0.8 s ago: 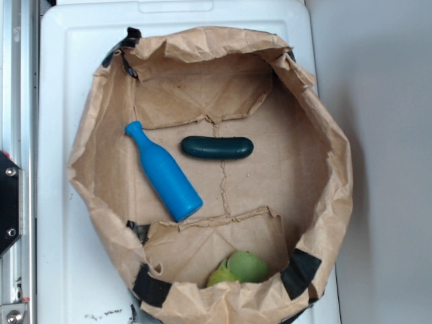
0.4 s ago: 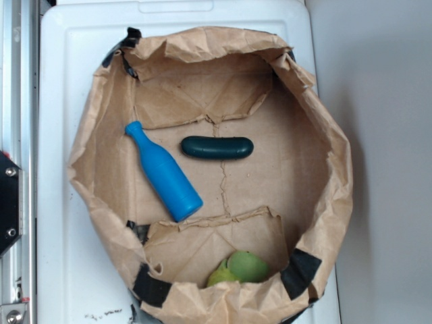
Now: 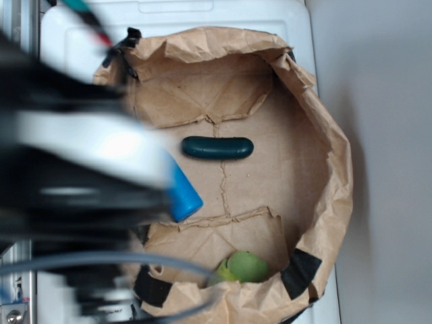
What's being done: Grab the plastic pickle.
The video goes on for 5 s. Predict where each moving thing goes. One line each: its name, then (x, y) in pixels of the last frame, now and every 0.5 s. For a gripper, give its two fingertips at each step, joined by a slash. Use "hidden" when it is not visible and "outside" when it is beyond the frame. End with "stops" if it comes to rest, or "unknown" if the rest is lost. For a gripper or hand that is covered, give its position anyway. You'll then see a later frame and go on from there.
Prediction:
black robot gripper: outside outside (206, 145)/(277, 159) (192, 132)/(262, 145) (182, 117)/(248, 126) (192, 111)/(251, 115) (202, 120)/(256, 120) (196, 140)/(247, 137) (196, 144)/(241, 141) (200, 143)/(238, 141) (200, 130)/(238, 130)

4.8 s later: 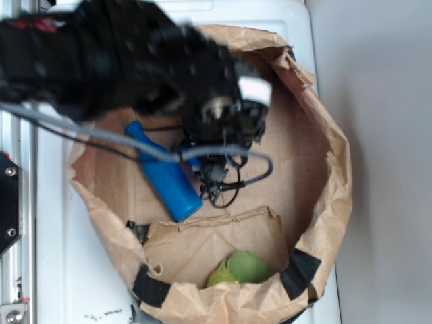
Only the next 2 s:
black robot gripper: (203, 142)/(236, 142) (196, 113)/(241, 113) (189, 84)/(246, 84) (203, 123)/(257, 125) (206, 138)/(253, 138)

